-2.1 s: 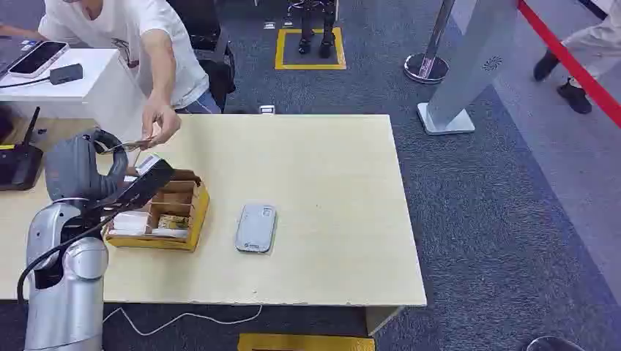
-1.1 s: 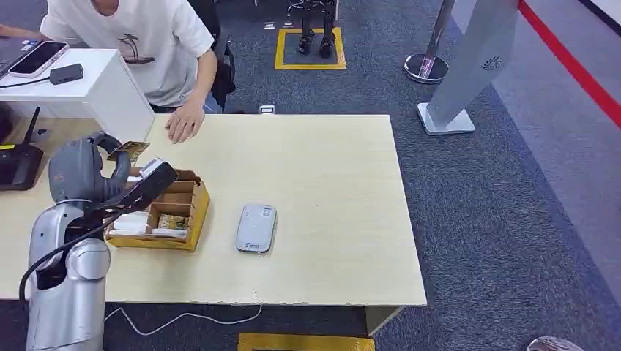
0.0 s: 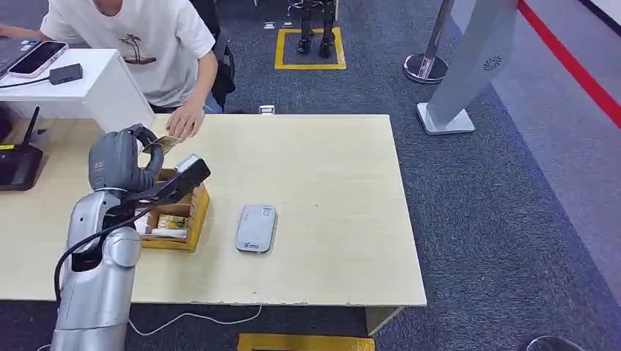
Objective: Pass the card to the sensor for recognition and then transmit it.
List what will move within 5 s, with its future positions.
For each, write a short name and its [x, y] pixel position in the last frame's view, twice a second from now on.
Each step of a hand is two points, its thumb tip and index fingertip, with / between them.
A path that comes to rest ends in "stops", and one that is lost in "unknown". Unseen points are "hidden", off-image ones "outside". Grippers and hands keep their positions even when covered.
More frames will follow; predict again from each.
yellow printed card: [162, 145] [189, 157] [209, 178] [228, 198] [247, 219] [247, 227] [247, 234] [247, 236] [246, 232] [166, 147] [118, 125]
left robot hand: [155, 147]/[151, 141] [185, 159]/[181, 151] [205, 180]/[202, 172] [225, 201]/[223, 193] [245, 222]/[244, 213] [246, 230]/[246, 221] [247, 237]/[247, 228] [247, 238]/[247, 230] [245, 234]/[245, 225] [160, 151]/[156, 144] [113, 129]/[109, 121]
human hand on the right: [167, 127]/[171, 138] [167, 127]/[171, 138] [167, 127]/[171, 138] [167, 128]/[171, 139] [167, 128]/[172, 140] [167, 128]/[172, 140] [167, 128]/[172, 140] [167, 128]/[172, 140] [167, 128]/[172, 140] [167, 128]/[172, 139] [152, 109]/[156, 123]

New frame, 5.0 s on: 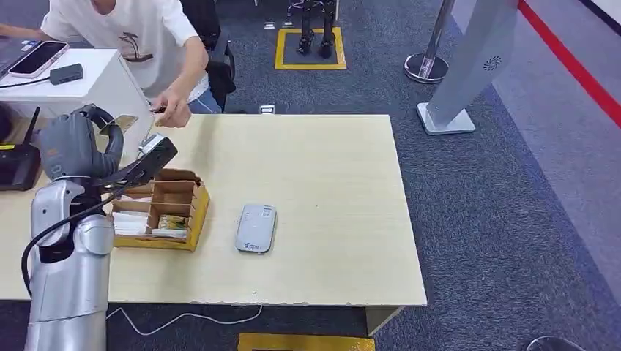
yellow printed card: [118, 125] [60, 127] [51, 127] [119, 122] [157, 129] stops
left robot hand: [113, 129]/[109, 121] [53, 136]/[47, 128] [45, 139]/[38, 131] [78, 157]/[13, 96] [106, 157]/[48, 96] [145, 174]/[110, 111] [174, 188]/[153, 125] [185, 202]/[170, 139] [186, 217]/[176, 155] [182, 237]/[176, 176] [178, 255]/[173, 193]
human hand on the right: [152, 109]/[156, 123] [71, 121]/[75, 134] [70, 119]/[70, 131] [124, 108]/[127, 120] [154, 117]/[157, 129] [169, 118]/[170, 125] [177, 121]/[180, 128] stops

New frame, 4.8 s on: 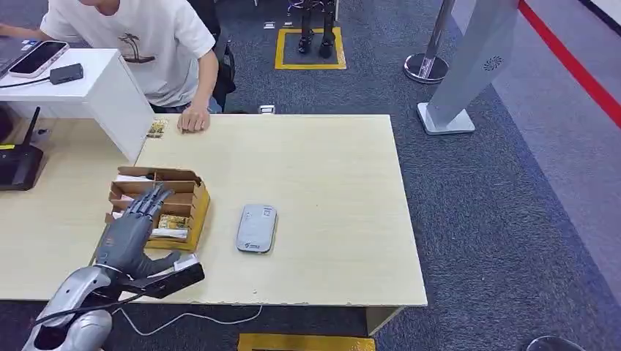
left robot hand: [178, 253]/[173, 191] [176, 262]/[172, 199] [168, 278]/[166, 215] [153, 279]/[150, 217] [144, 279]/[139, 217] [142, 273]/[134, 211] [141, 264]/[131, 204] [142, 263]/[131, 204] stops

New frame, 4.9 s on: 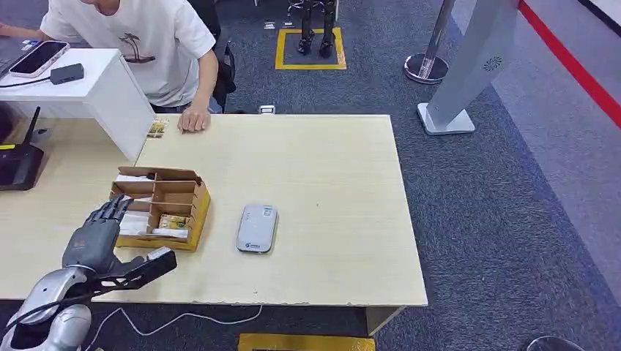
left robot hand: [142, 259]/[132, 199] [142, 259]/[132, 199] [141, 259]/[131, 199] [142, 255]/[133, 196] [146, 252]/[137, 192] [156, 249]/[152, 189] [164, 248]/[167, 190] [163, 247]/[168, 192] [158, 239]/[160, 207] [152, 233]/[150, 222] [149, 234]/[148, 223]

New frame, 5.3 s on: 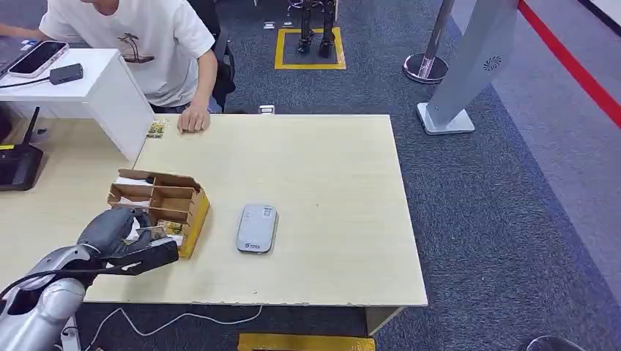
tan printed card: [150, 231] [144, 217] [135, 193] [147, 172] [149, 169] [85, 133] [85, 123] [102, 122] [122, 114] [156, 118] [174, 128]
left robot hand: [146, 234]/[146, 223] [141, 219]/[139, 209] [133, 195]/[131, 185] [139, 173]/[136, 164] [141, 170]/[138, 161] [84, 139]/[82, 129] [83, 129]/[80, 120] [99, 128]/[95, 119] [122, 129]/[96, 97] [141, 126]/[92, 78] [152, 131]/[103, 85]
human hand on the right: [179, 124]/[182, 131] [179, 124]/[183, 131] [180, 124]/[183, 131] [171, 127]/[178, 127] [155, 143]/[179, 160] [122, 142]/[117, 148] [116, 123]/[123, 135] [109, 117]/[106, 128] [130, 106]/[130, 121] [162, 109]/[164, 125] [159, 130]/[164, 143]

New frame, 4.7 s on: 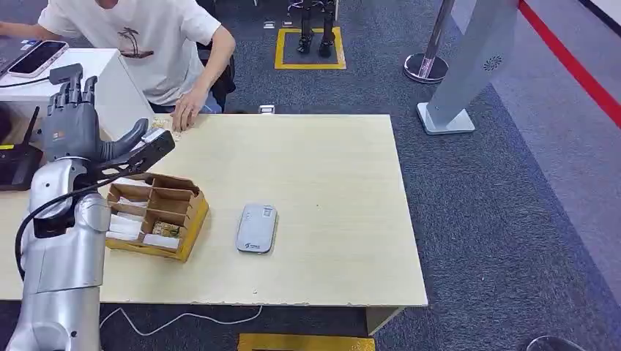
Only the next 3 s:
left robot hand: [144, 121]/[93, 78] [157, 138]/[110, 89] [172, 176]/[131, 118] [181, 207]/[145, 143] [183, 227]/[148, 164] [188, 243]/[154, 182] [192, 251]/[160, 188]
human hand on the right: [175, 117]/[176, 130] [148, 139]/[156, 152] [146, 159]/[158, 168] [145, 171]/[159, 178] [146, 168]/[159, 176] [176, 179]/[198, 182] [238, 208]/[276, 202]

